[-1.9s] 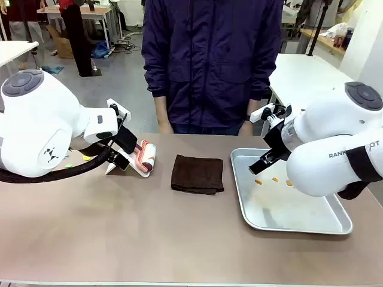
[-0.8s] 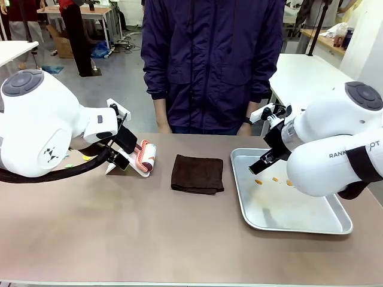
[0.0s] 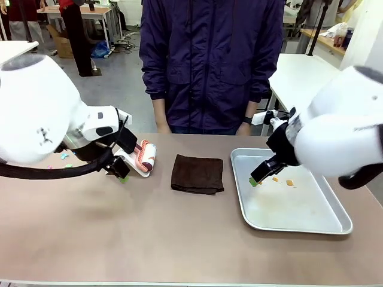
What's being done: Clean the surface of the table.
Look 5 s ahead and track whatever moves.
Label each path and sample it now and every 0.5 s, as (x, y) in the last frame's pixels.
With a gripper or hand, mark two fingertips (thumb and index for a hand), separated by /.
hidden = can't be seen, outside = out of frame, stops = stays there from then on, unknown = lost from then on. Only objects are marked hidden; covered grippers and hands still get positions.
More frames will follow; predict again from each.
robot's left gripper: (125, 180)/(103, 168) (114, 147)/(87, 143) (9, 91)/outside outside outside outside outside (27, 92)/(16, 109) (82, 114)/(65, 123) (93, 120)/(74, 128) (99, 121)/(80, 129)
robot's right gripper: (272, 170)/(252, 181) (305, 157)/(284, 156) (375, 142)/(376, 116) outside outside outside outside (322, 135)/(307, 117) (257, 141)/(232, 131) (238, 160)/(211, 150) (236, 161)/(209, 150)

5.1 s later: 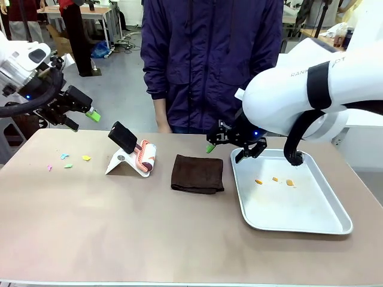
lint roller with black handle: (135, 149) (135, 149) (135, 149) (135, 149) (135, 149) (135, 149) (135, 149) (135, 149) (135, 149) (136, 145) (138, 135)
dark brown cloth: (197, 175) (197, 175) (197, 175) (197, 175) (197, 175) (197, 175) (197, 175) (197, 175) (195, 175) (196, 172) (198, 165)
hand on the left: (171, 138)/(166, 144) (172, 137)/(167, 144) (173, 137)/(168, 144) (174, 137)/(169, 143) (174, 137)/(169, 143) (174, 137)/(169, 143) (174, 137)/(169, 143) (174, 136)/(169, 143) (175, 135)/(170, 142) (177, 135)/(172, 141) (179, 134)/(174, 141)
robot's left gripper: (99, 121)/(80, 129) (101, 123)/(82, 131) (116, 122)/(98, 132) (126, 123)/(108, 134) (128, 125)/(109, 136) (128, 125)/(110, 136) (125, 130)/(113, 136) (124, 132)/(116, 136) (124, 132)/(120, 134) (124, 132)/(120, 134) (125, 124)/(121, 126)
robot's right gripper: (235, 161)/(209, 150) (236, 161)/(210, 153) (223, 167)/(198, 161) (219, 170)/(194, 166) (224, 171)/(199, 168) (224, 173)/(199, 169) (223, 173)/(200, 169) (216, 173)/(200, 170) (208, 172)/(204, 171) (207, 171)/(204, 171) (205, 160)/(202, 158)

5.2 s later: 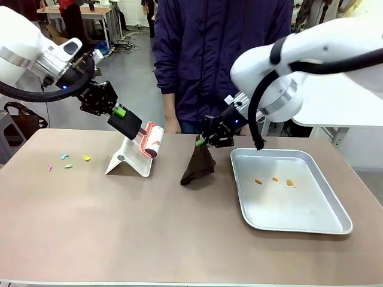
lint roller with black handle: (138, 131) (110, 121) (44, 143) (7, 160) (1, 161) (1, 166) stops
dark brown cloth: (199, 162) (217, 148) (266, 145) (306, 148) (328, 153) (329, 153) (329, 153) (329, 153) (329, 153) (328, 154) (322, 168)
hand on the left: (180, 133)/(175, 141) (179, 134)/(173, 141) (176, 135)/(171, 141) (175, 136)/(170, 142) stops
hand on the right: (240, 136)/(245, 142) (239, 136)/(244, 142) (235, 136)/(240, 143) (235, 137)/(240, 143) (236, 138)/(241, 144) (238, 139)/(242, 145) (238, 139)/(242, 145) (240, 133)/(249, 142) (243, 125)/(260, 138) (246, 119)/(267, 136) (245, 118)/(267, 136)
robot's left gripper: (124, 117)/(121, 120) (98, 101)/(96, 106) (11, 119)/(12, 126) outside outside outside stops
robot's right gripper: (201, 149)/(198, 147) (209, 126)/(208, 123) (267, 133)/(268, 128) (327, 133)/(329, 129) (335, 140)/(337, 136) (335, 140)/(337, 136) (335, 140)/(337, 136) (335, 140)/(337, 136) (335, 140)/(337, 136) (335, 140)/(337, 136) (325, 157)/(325, 153)

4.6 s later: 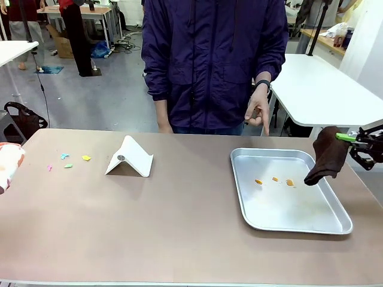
dark brown cloth: (327, 155) (320, 172) (308, 180) (297, 183) (284, 185) (268, 187) (268, 188) (284, 183) (281, 175) (270, 159) (274, 137)
hand on the left: (173, 138)/(168, 145) (173, 138)/(168, 145) (172, 138)/(167, 145) (167, 138)/(162, 145) (162, 139)/(158, 146) (160, 143)/(155, 150) (157, 146)/(152, 153) (157, 140)/(152, 147) (163, 138)/(158, 144) (169, 137)/(164, 143) (171, 137)/(166, 143)
hand on the right: (246, 118)/(267, 136) (245, 118)/(267, 136) (244, 120)/(264, 136) (236, 122)/(244, 132) (232, 127)/(230, 132) (237, 138)/(242, 143) stops
robot's right gripper: (335, 141)/(336, 137) (324, 159)/(323, 156) (309, 169)/(307, 166) (290, 177)/(288, 174) (271, 180)/(269, 178) (255, 184)/(252, 182) (255, 185)/(252, 183) (271, 178)/(268, 176) (288, 175)/(286, 172) (271, 148)/(271, 145) (294, 114)/(296, 110)

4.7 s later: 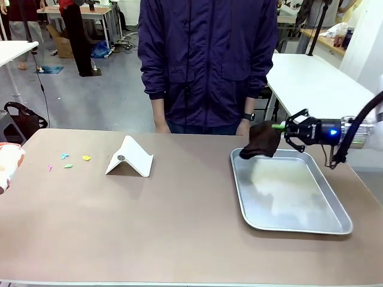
lint roller with black handle: (1, 166) (1, 166) (1, 166) (1, 166) (1, 166) (1, 166) (1, 166) (1, 166) (1, 165) (1, 157) (3, 149)
dark brown cloth: (262, 141) (282, 135) (301, 129) (309, 126) (306, 128) stops
robot's right gripper: (271, 132)/(271, 128) (309, 111)/(311, 107) (309, 111)/(311, 107) (309, 111)/(311, 107) (313, 114)/(315, 109) (310, 115)/(312, 111) stops

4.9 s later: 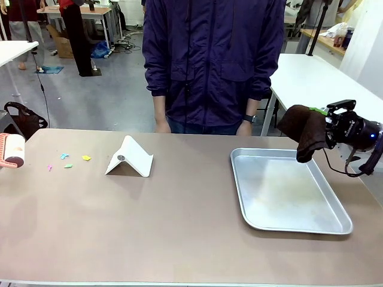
lint roller with black handle: (2, 148) (10, 152) (18, 156) (26, 160) (43, 157) (62, 155) (55, 144) (42, 132) (29, 127) (18, 134) (8, 141)
pink paper scrap: (50, 168) hidden hidden hidden hidden (94, 161) (87, 150) (77, 137) (66, 131) (51, 137) (36, 142)
green paper scrap: (68, 166) (68, 166) (68, 166) (68, 166) hidden hidden hidden hidden (46, 124) (29, 130) (12, 135)
robot's left gripper: outside outside outside (0, 147)/outside (20, 146)/(16, 151) (43, 143)/(39, 147) (54, 141)/(50, 145) (35, 115)/(33, 120) outside outside outside

